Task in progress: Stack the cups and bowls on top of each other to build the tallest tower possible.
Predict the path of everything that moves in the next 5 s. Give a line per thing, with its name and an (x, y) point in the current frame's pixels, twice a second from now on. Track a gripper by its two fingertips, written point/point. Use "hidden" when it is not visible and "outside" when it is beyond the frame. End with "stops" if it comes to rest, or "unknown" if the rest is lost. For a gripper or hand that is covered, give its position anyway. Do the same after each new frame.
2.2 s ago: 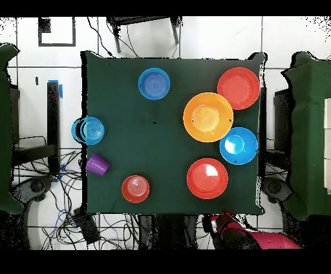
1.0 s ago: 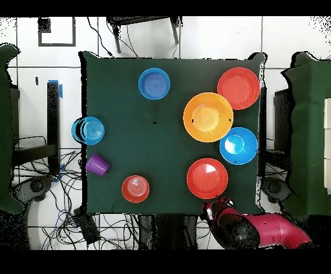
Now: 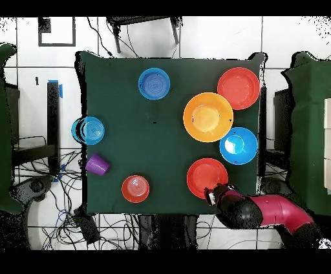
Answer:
gripper: (208, 187)/(217, 184) (206, 175)/(215, 172) (205, 153)/(214, 150) (209, 137)/(219, 134) (215, 134)/(224, 131) (229, 145)/(239, 142) (234, 155)/(244, 153) (226, 158)/(236, 155) (222, 160)/(231, 156) (222, 158)/(231, 155) (218, 153)/(227, 150)

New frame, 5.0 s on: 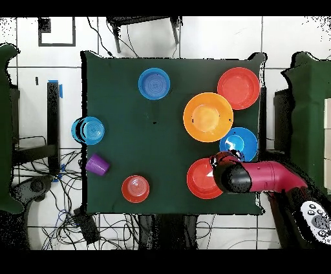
gripper: (219, 154)/(229, 151) (215, 150)/(224, 147) (215, 145)/(225, 143) (217, 142)/(226, 139) (218, 144)/(228, 142) (222, 150)/(232, 148) (224, 156)/(233, 154) (219, 157)/(228, 154) (220, 156)/(226, 155) (226, 152)/(226, 152) (226, 152)/(227, 152)

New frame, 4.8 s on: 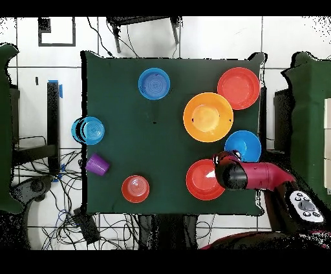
blue bowl: (243, 148) (245, 147) (237, 140) (229, 135) (233, 124) (241, 104) (237, 80) (210, 64) (188, 59) (178, 56) (179, 52)
gripper: (225, 152)/(226, 152) (228, 151)/(228, 151) (221, 145)/(221, 145) (211, 143)/(211, 143) (209, 136)/(209, 136) (220, 111)/(220, 111) (222, 85)/(222, 85) (201, 73)/(201, 73) (170, 64)/(170, 64) (159, 59)/(159, 59) (158, 54)/(158, 54)

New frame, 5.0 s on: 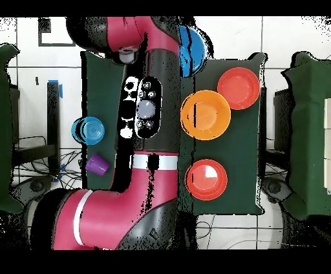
blue bowl: (179, 52) (179, 52) (168, 54) (154, 57) (152, 59) (154, 62) (157, 63) (160, 63) (162, 63) (162, 64) (163, 66)
gripper: (158, 53)/(158, 53) (159, 53)/(159, 53) (146, 55)/(146, 55) (133, 57)/(133, 57) (133, 58)/(133, 58) (135, 60)/(135, 60) (140, 63)/(140, 63) (144, 63)/(144, 63) (146, 63)/(146, 63) (145, 63)/(145, 63) (145, 66)/(145, 66)

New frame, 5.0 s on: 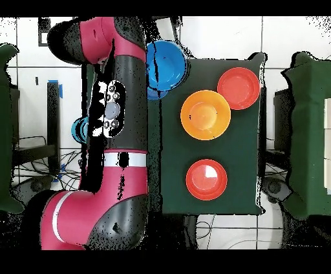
blue bowl: (162, 66) (163, 66) (161, 65) (158, 64) (158, 62) (160, 65) (160, 68) (155, 69) (156, 69) (159, 71) (161, 74)
gripper: (145, 65)/(145, 65) (146, 64)/(146, 64) (143, 63)/(143, 63) (140, 63)/(140, 63) (139, 60)/(139, 60) (142, 63)/(142, 63) (142, 65)/(142, 65) (138, 66)/(138, 66) (138, 67)/(138, 67) (143, 69)/(143, 69) (146, 73)/(146, 73)

